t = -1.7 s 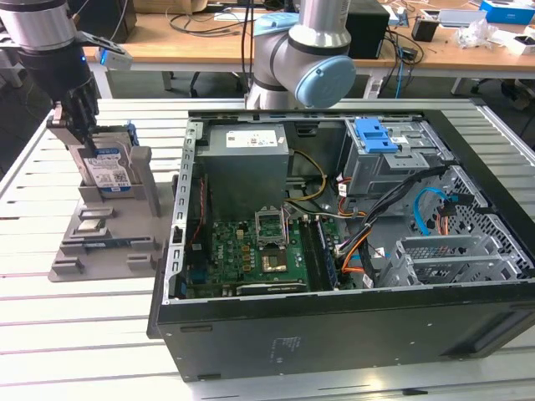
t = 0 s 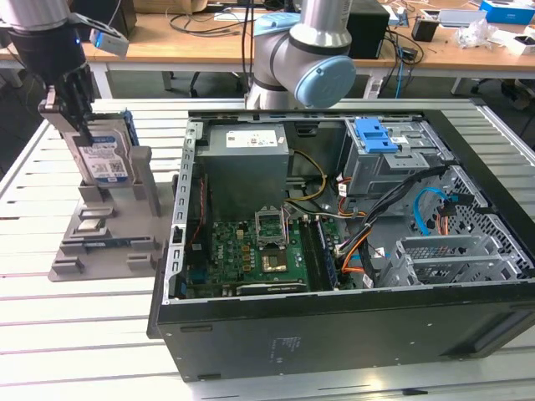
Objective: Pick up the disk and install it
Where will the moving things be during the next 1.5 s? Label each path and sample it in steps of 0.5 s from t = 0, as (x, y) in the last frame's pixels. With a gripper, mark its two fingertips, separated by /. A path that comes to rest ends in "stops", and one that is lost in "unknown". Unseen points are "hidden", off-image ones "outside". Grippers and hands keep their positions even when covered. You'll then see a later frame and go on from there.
hard disk drive in blue caddy: (103, 150) (100, 142) (97, 134) (95, 126)
gripper: (90, 136)/(86, 146) (88, 129)/(83, 139) (83, 115)/(78, 125) (79, 106)/(74, 116)

